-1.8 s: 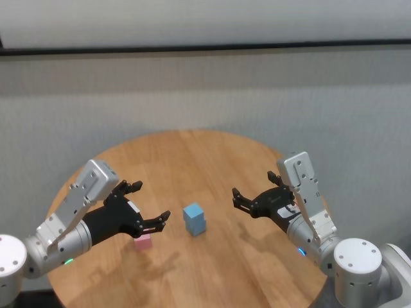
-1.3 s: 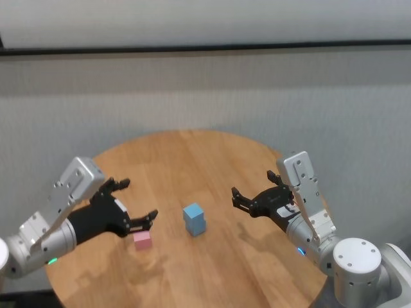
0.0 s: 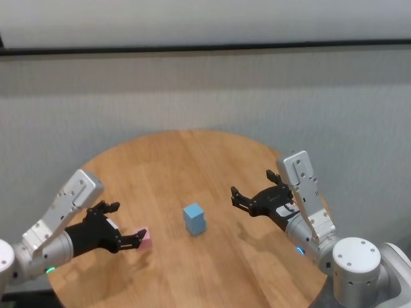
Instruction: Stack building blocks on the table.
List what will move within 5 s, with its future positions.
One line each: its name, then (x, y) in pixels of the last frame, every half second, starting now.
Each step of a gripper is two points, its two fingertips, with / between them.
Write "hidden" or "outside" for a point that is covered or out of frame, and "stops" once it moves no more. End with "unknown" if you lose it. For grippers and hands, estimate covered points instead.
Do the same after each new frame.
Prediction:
pink cube: (143, 238) (143, 238) (143, 238) (143, 238) (143, 238) (143, 238) (142, 236) (142, 232) (142, 228) (147, 217) (163, 195)
robot's left gripper: (121, 202)/(145, 228) (129, 213)/(152, 239) (132, 217)/(155, 243) (132, 218)/(154, 243) (131, 218)/(154, 242) (132, 217)/(154, 241) (134, 219)/(153, 239) (136, 222)/(149, 235) (137, 218)/(147, 228) (141, 205)/(151, 215) (158, 185)/(167, 196)

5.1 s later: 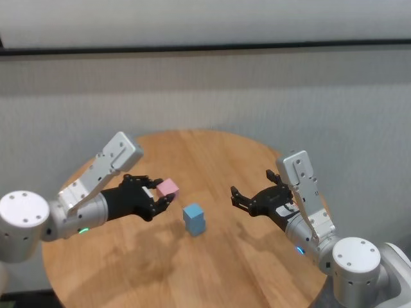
pink cube: (168, 190) (186, 196) (191, 198) (197, 199) (196, 202) (197, 198) (195, 197) (194, 199) (194, 201) (197, 203) (197, 205)
robot's left gripper: (162, 183)/(172, 194) (181, 183)/(190, 195) (188, 186)/(196, 198) (192, 188)/(201, 199) (193, 189)/(201, 200) (191, 186)/(200, 197) (190, 186)/(199, 196) (189, 187)/(199, 198) (190, 189)/(199, 200) (190, 187)/(204, 202) (183, 173)/(204, 196)

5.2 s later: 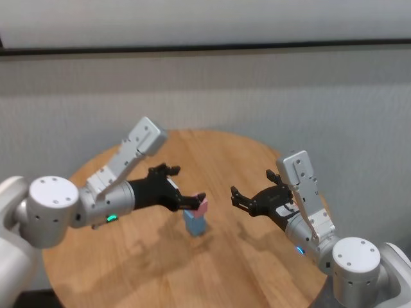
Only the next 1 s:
robot's left gripper: (177, 166)/(200, 190) (156, 157)/(182, 183) (149, 157)/(174, 184)

